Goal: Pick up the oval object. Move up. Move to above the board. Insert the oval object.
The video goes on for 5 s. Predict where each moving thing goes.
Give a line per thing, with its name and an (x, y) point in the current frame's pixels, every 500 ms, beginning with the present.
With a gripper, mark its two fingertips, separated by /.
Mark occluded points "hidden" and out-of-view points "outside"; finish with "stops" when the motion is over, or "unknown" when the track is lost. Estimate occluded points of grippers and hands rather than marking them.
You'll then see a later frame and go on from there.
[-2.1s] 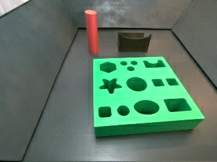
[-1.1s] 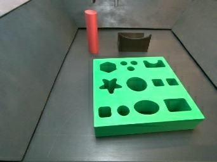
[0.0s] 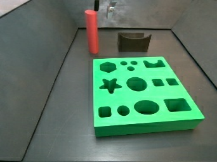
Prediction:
red oval peg: (92, 32) (92, 32) (92, 32) (92, 32) (92, 31) (93, 29) (93, 30) (93, 22) (90, 13) (88, 6) (91, 4)
gripper: (109, 19)/(98, 12) (105, 24)/(94, 17) (99, 28)/(89, 20) (98, 29)/(89, 21) (93, 32)/(88, 27) (93, 30)/(89, 26) (93, 30)/(90, 27) (93, 21)/(89, 17) (90, 7)/(86, 4) outside outside

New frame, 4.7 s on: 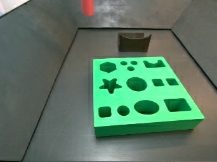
red oval peg: (87, 4) (94, 4) (101, 4) (107, 3) (106, 4) (105, 9) (110, 18) (117, 23) (122, 25) (130, 26) (138, 28)
gripper: outside outside outside outside outside outside outside outside outside outside (158, 1)/(129, 2)

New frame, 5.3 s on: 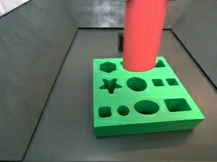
red oval peg: (144, 29) (157, 32) (167, 37) (168, 42) (163, 51) (156, 64) (153, 70) (151, 74) (150, 76) (146, 83) (148, 90)
gripper: (165, 1)/(136, 2) (178, 9)/(150, 10) (185, 25)/(161, 26) (184, 34)/(162, 37) (178, 49)/(156, 51) (170, 62)/(150, 64) (164, 70)/(145, 72) (165, 72)/(145, 74) (162, 74)/(142, 76) (156, 82)/(137, 84) (159, 90)/(139, 92)

